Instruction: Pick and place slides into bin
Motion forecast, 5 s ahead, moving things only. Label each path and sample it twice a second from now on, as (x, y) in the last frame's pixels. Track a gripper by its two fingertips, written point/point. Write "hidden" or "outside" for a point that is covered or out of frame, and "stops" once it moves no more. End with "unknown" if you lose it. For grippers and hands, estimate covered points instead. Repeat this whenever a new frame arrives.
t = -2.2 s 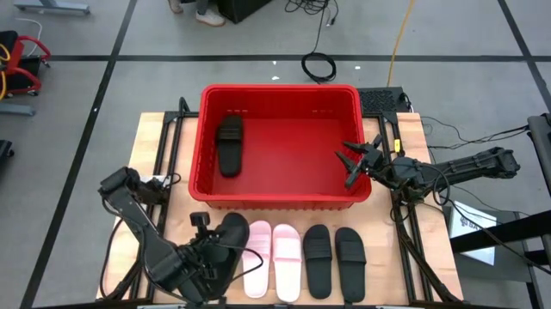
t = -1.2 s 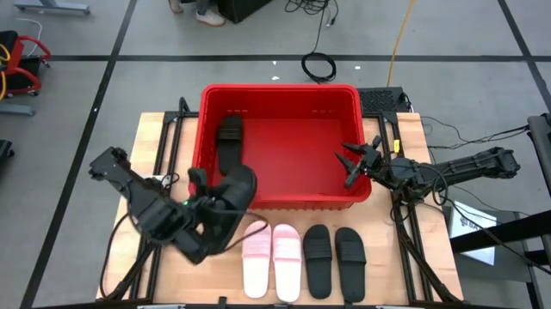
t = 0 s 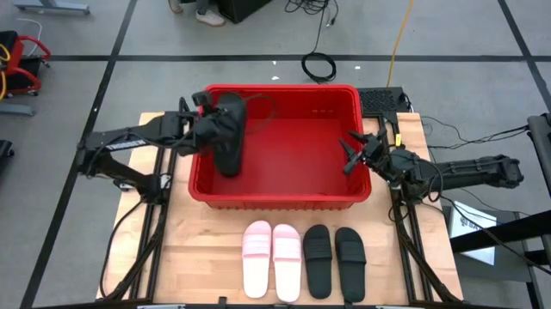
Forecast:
black slide sandal: (228, 127) (228, 129) (226, 131) (226, 132) (225, 134) (225, 135) (223, 136) (221, 138) (220, 139) stops
red plastic bin: (280, 146) (280, 146) (280, 146) (279, 146) (278, 146) (276, 147) (275, 147) (273, 147) (271, 147) stops
robot's left gripper: (225, 109)/(225, 110) (223, 111)/(223, 111) (222, 114)/(222, 115) (221, 114)/(221, 115) (221, 113)/(221, 114) (221, 116)/(222, 117) (223, 119)/(223, 121) (216, 120)/(218, 126) (219, 120)/(221, 128) (212, 118)/(215, 127) (206, 116)/(210, 123)

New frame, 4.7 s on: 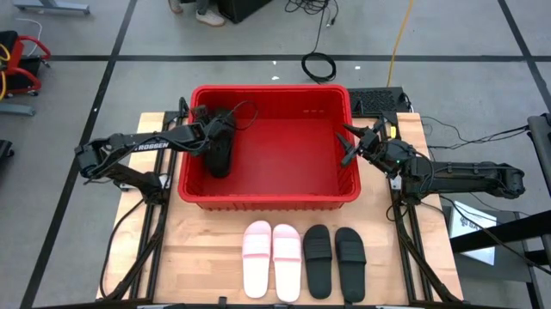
robot's left gripper: (210, 117)/(213, 125) (207, 116)/(211, 124) (213, 120)/(216, 128) (215, 125)/(219, 133) (217, 127)/(221, 135) (222, 127)/(227, 137) (228, 147)/(233, 157) (239, 175)/(244, 186) (246, 215)/(249, 226) (249, 241)/(252, 252) (256, 253)/(256, 265)
robot's right gripper: (336, 131)/(343, 124) (336, 132)/(342, 125) (336, 132)/(343, 125) (336, 132)/(342, 125) (336, 132)/(343, 124) (332, 138)/(336, 130) (332, 152)/(333, 143) (348, 184)/(343, 173) (363, 211)/(355, 200) (351, 208)/(344, 196) (349, 216)/(342, 204)

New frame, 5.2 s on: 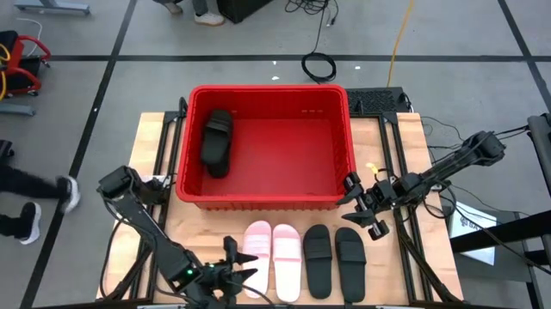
pink slide sandal: (257, 259) (257, 259) (257, 259) (257, 257) (257, 256) (256, 255) (255, 256) (254, 257) (250, 261) (245, 265) (241, 255)
robot's left gripper: (259, 259)/(258, 271) (265, 260)/(263, 271) (261, 254)/(259, 264) (264, 246)/(264, 257) (263, 240)/(263, 250) (264, 238)/(264, 247) (264, 239)/(264, 241) (264, 240)/(264, 240) (261, 247)/(261, 247) (257, 247)/(257, 247) (253, 236)/(253, 236)
robot's right gripper: (345, 215)/(338, 203) (345, 215)/(338, 204) (345, 215)/(338, 203) (344, 213)/(338, 202) (344, 213)/(338, 202) (343, 213)/(337, 202) (343, 213)/(337, 202) (343, 213)/(337, 202) (342, 213)/(337, 202) (339, 214)/(334, 203) (334, 191)/(333, 180)

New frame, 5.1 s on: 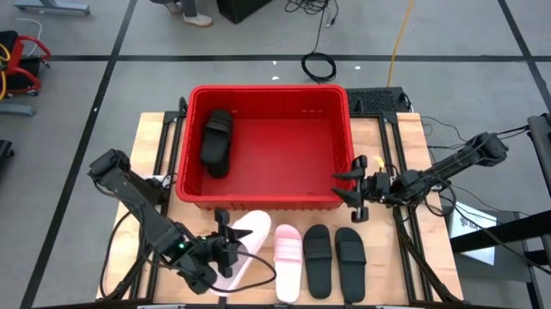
pink slide sandal: (240, 252) (240, 206) (238, 169) (238, 139) (242, 138) (245, 140) stops
robot's left gripper: (252, 233)/(252, 234) (249, 185)/(249, 186) (242, 136)/(242, 136) (243, 117)/(243, 117) (246, 119)/(246, 119) (250, 122)/(250, 122) (251, 122)/(251, 122) (253, 126)/(253, 126) (249, 122)/(249, 123) (248, 121)/(249, 124) (245, 121)/(247, 129)
robot's right gripper: (334, 186)/(334, 175) (331, 162)/(334, 151) (327, 153)/(331, 144) (328, 142)/(333, 134) (328, 137)/(334, 130) stops

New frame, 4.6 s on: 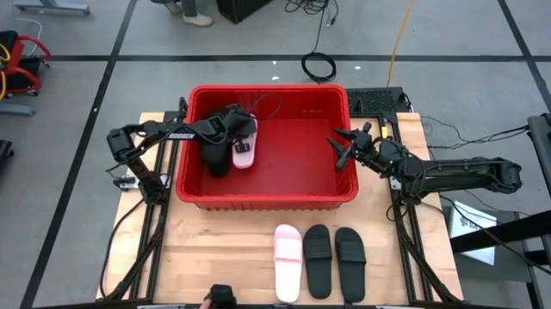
robot's left gripper: (247, 122)/(248, 126) (246, 122)/(248, 130) (244, 123)/(246, 132) (246, 127)/(248, 135) (246, 126)/(248, 135) (248, 131)/(250, 140) (248, 135)/(250, 145) (255, 147)/(257, 157) (254, 170)/(256, 181) (251, 193)/(254, 204) (264, 225)/(266, 235)
robot's right gripper: (327, 135)/(332, 128) (327, 135)/(332, 128) (327, 136)/(332, 129) (327, 136)/(332, 129) (327, 136)/(332, 129) (326, 137)/(331, 130) (325, 139)/(329, 131) (324, 144)/(327, 136) (323, 150)/(325, 142) (323, 155)/(325, 146) (322, 157)/(323, 149)

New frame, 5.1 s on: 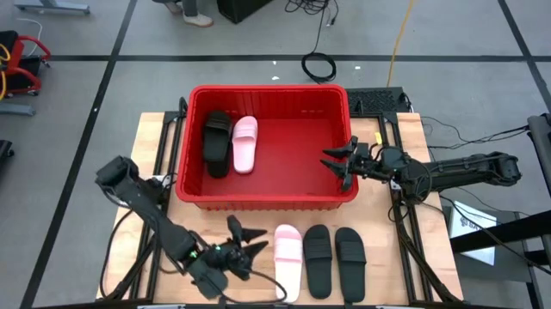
robot's left gripper: (267, 231)/(269, 241) (276, 250)/(276, 261) (289, 260)/(288, 271) (290, 263)/(289, 274) (291, 259)/(289, 269) (289, 253)/(287, 263) (286, 245)/(285, 255) (287, 241)/(287, 251) (288, 242)/(288, 248) (289, 246)/(289, 247) (287, 246)/(287, 247)

